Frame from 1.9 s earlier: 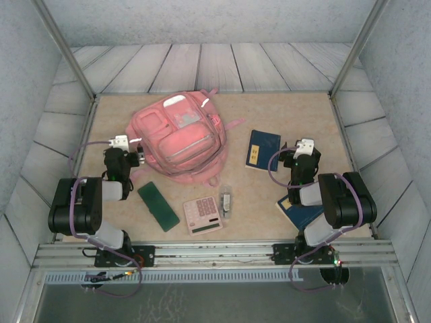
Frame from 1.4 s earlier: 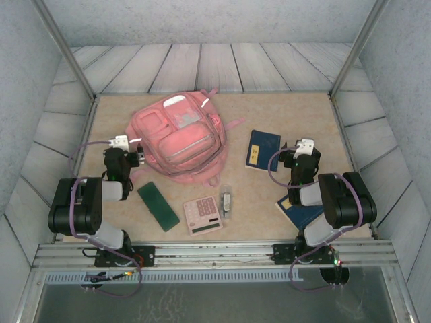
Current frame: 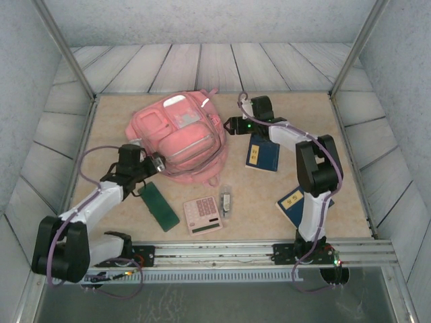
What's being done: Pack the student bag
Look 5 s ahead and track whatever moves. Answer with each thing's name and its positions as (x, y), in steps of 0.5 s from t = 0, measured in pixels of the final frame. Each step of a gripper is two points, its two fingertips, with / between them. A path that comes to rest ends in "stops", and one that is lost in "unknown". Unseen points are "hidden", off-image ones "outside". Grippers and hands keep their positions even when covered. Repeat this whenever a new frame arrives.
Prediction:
pink backpack: (179, 137) (181, 137) (184, 137) (197, 137) (209, 138) (210, 138) (211, 138) (213, 137) (217, 135) (218, 133) (215, 130)
dark blue notebook with yellow label: (263, 150) (263, 150) (263, 150) (263, 150) (263, 150) (263, 150) (263, 150) (265, 153) (270, 160) (274, 167) (274, 167)
robot's left gripper: (147, 165)/(164, 155) (162, 171)/(174, 163) (170, 165)/(173, 164) (169, 150)/(170, 150) (168, 136)/(169, 136) (153, 126)/(166, 123) (166, 167)/(179, 164) (175, 168)/(180, 165) (175, 146)/(183, 144) (159, 135)/(175, 133) (188, 163)/(201, 168)
robot's right gripper: (227, 123)/(243, 122) (222, 134)/(231, 134) (227, 136)/(227, 136) (224, 144)/(225, 143) (218, 166)/(223, 166) (239, 147)/(254, 148) (252, 139)/(264, 142) (251, 142)/(253, 143) (252, 139)/(252, 139) (250, 137)/(250, 138) (241, 132)/(241, 133)

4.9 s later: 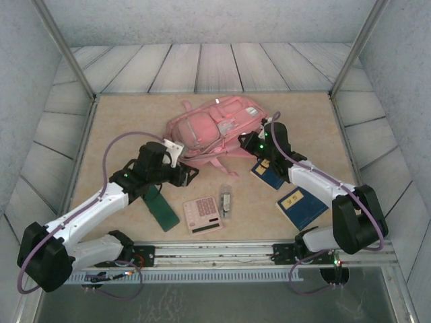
pink backpack: (215, 131) (212, 129) (209, 129) (207, 129) (207, 129) (206, 128) (193, 130) (191, 136) stops
robot's left gripper: (185, 162)/(198, 167) (203, 155)/(212, 159) (210, 148)/(217, 151) (212, 147)/(217, 148) (215, 146)/(215, 146) (199, 150)/(200, 150) (192, 160)/(192, 160) (204, 164)/(205, 164) (216, 161)/(216, 161) (213, 161)/(214, 161) (194, 162)/(195, 162)
robot's right gripper: (243, 135)/(243, 135) (235, 131)/(235, 131) (233, 131)/(233, 131) (232, 131)/(232, 131) (230, 130)/(230, 130) (242, 127)/(242, 127) (234, 121)/(234, 121) (238, 124)/(249, 129) (225, 148)/(235, 154) (219, 149)/(220, 149) (227, 139)/(228, 139)

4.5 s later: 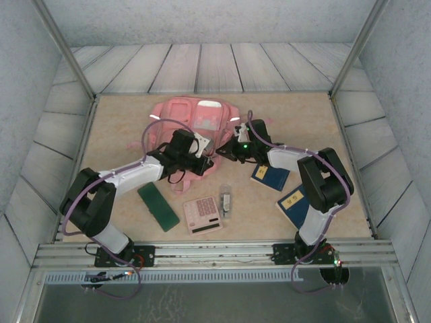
robot's left gripper: (213, 161)/(214, 161) (194, 162)/(195, 162) (184, 161)/(185, 162) (190, 166)/(191, 166) (210, 166)/(211, 166) (220, 168)/(221, 168) (219, 169)/(220, 170) (220, 168)/(221, 169) (218, 170)/(219, 170) (212, 168)/(213, 169) (202, 162)/(202, 163)
robot's right gripper: (219, 149)/(220, 149) (227, 139)/(228, 139) (233, 131)/(233, 131) (241, 129)/(251, 131) (232, 153)/(243, 157) (229, 156)/(238, 163) (228, 152)/(239, 159) (227, 152)/(236, 157) (226, 159)/(230, 161) (228, 156)/(228, 156) (228, 149)/(228, 149)

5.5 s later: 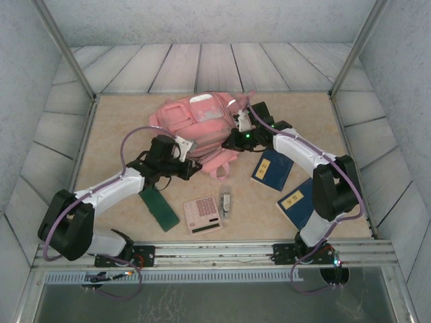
robot's left gripper: (201, 163)/(201, 163) (190, 165)/(190, 165) (183, 167)/(184, 167) (205, 174)/(206, 174) (219, 171)/(219, 171) (217, 172)/(218, 172) (201, 172)/(202, 172) (193, 172)/(194, 172) (190, 169)/(202, 170) (231, 155)/(241, 159) (254, 163)/(261, 166)
robot's right gripper: (227, 142)/(227, 142) (242, 134)/(242, 134) (245, 127)/(245, 127) (244, 137)/(255, 140) (235, 154)/(245, 158) (240, 159)/(241, 159) (244, 149)/(244, 149) (239, 148)/(240, 148) (253, 144)/(264, 147) (280, 161)/(292, 167) (285, 168)/(296, 175)

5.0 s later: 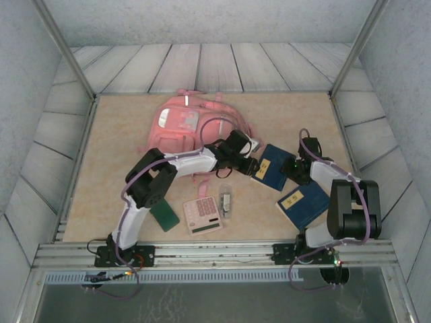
dark blue notebook with yellow label: (273, 167) (272, 166) (272, 163) (271, 160) (256, 162) (236, 166) (216, 170) (213, 167) (210, 165) (211, 155) (214, 143)
robot's left gripper: (254, 163)/(261, 166) (257, 166)/(261, 167) (256, 164)/(260, 166) (257, 165)/(261, 166) (253, 149)/(266, 156) (206, 123)/(220, 133) (202, 138)/(210, 155) (207, 154)/(209, 163) (208, 155)/(208, 157) (194, 141)/(195, 141) (197, 129)/(198, 130)
robot's right gripper: (285, 168)/(296, 175) (281, 166)/(291, 172) (281, 156)/(287, 161) (277, 161)/(278, 162) (284, 150)/(285, 150) (242, 147)/(242, 147) (226, 168)/(226, 167) (225, 170)/(225, 168) (226, 163)/(229, 155) (234, 148)/(248, 133) (231, 141)/(237, 133)

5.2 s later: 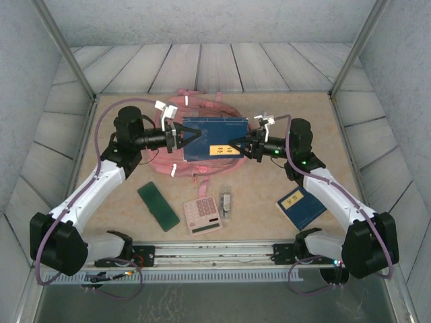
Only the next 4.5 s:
pink backpack: (199, 136) (199, 136) (199, 136) (199, 136) (199, 136) (195, 134) (188, 133) (179, 134) (180, 139) (177, 139)
dark blue notebook with yellow label: (215, 139) (223, 133) (273, 122) (279, 126) (284, 129) (284, 130) (282, 131) (266, 136) (238, 136) (228, 146)
robot's left gripper: (199, 129)/(199, 129) (196, 126)/(201, 129) (207, 127)/(215, 128) (238, 131)/(244, 132) (240, 133)/(247, 133) (235, 134)/(242, 135) (228, 135)/(229, 135) (211, 129)/(212, 129) (201, 116)/(202, 116) (193, 106)/(194, 106)
robot's right gripper: (232, 140)/(234, 136) (241, 134)/(241, 133) (282, 127)/(283, 127) (294, 131)/(295, 132) (293, 137)/(295, 137) (293, 137)/(295, 137) (293, 137)/(294, 137) (274, 139)/(276, 139) (250, 138)/(251, 138) (242, 147)/(242, 147)

